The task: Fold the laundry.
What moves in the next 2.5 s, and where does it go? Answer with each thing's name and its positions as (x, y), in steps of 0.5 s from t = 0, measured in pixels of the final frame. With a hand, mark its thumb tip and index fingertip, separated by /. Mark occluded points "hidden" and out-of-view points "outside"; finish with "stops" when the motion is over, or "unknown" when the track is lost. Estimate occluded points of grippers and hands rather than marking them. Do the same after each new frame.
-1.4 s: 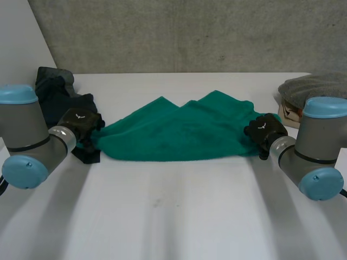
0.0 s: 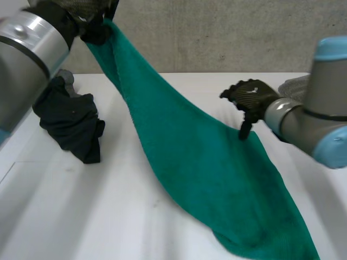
green towel: (206, 160) (168, 66) (181, 94) (195, 129) (201, 151) (206, 168)
left gloved robot hand: (101, 41)/(110, 26) outside (98, 117)/(108, 97) (94, 138)/(108, 118) (86, 174)/(108, 153) (80, 202)/(107, 181)
right gloved robot hand: (242, 138)/(221, 96) outside (253, 155)/(241, 136) (273, 165)/(260, 148) (306, 181)/(291, 168) (332, 193)/(316, 184)

